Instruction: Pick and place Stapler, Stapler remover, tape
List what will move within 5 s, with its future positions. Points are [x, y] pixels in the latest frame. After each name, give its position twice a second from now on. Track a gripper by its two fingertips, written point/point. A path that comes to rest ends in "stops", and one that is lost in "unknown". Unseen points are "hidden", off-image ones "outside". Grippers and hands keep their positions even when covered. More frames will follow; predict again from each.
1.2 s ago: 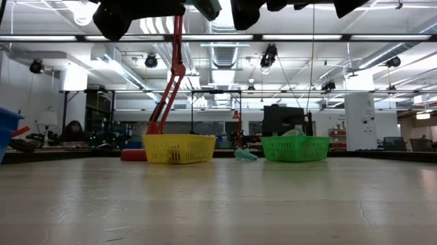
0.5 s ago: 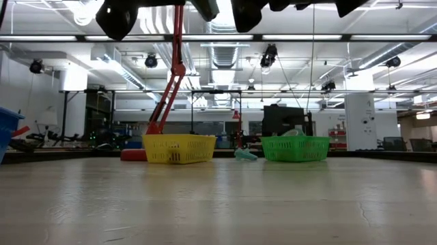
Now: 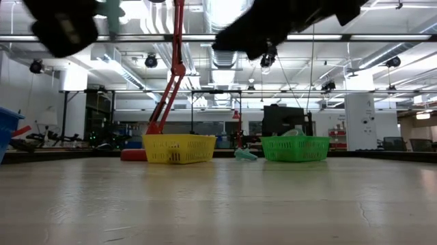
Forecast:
mint green staple remover: [245, 154] [245, 154] [245, 154] [246, 155] [243, 144] [233, 118] hidden hidden hidden hidden hidden
robot's left gripper: [111, 8]/[111, 8] outside outside outside outside outside outside outside outside outside outside
robot's right gripper: [217, 39]/[214, 47] [226, 96]/[228, 98] [231, 134]/[236, 134] [235, 150]/[239, 148] [241, 154]/[241, 154] [230, 116]/[231, 116] outside outside outside outside outside

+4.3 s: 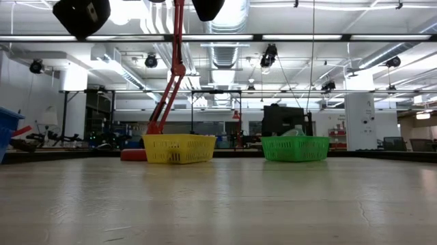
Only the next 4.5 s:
robot's left gripper: outside outside outside outside [130, 50]/[129, 49] [134, 45]/[134, 44] [105, 20]/[104, 19] [102, 20]/[101, 19] stops
robot's right gripper: outside outside [213, 4]/[201, 25] [222, 39]/[211, 54] [225, 68]/[225, 68] [291, 42]/[291, 42] [330, 56]/[330, 56] [345, 93]/[345, 93] [348, 100]/[348, 100] [348, 100]/[348, 100]

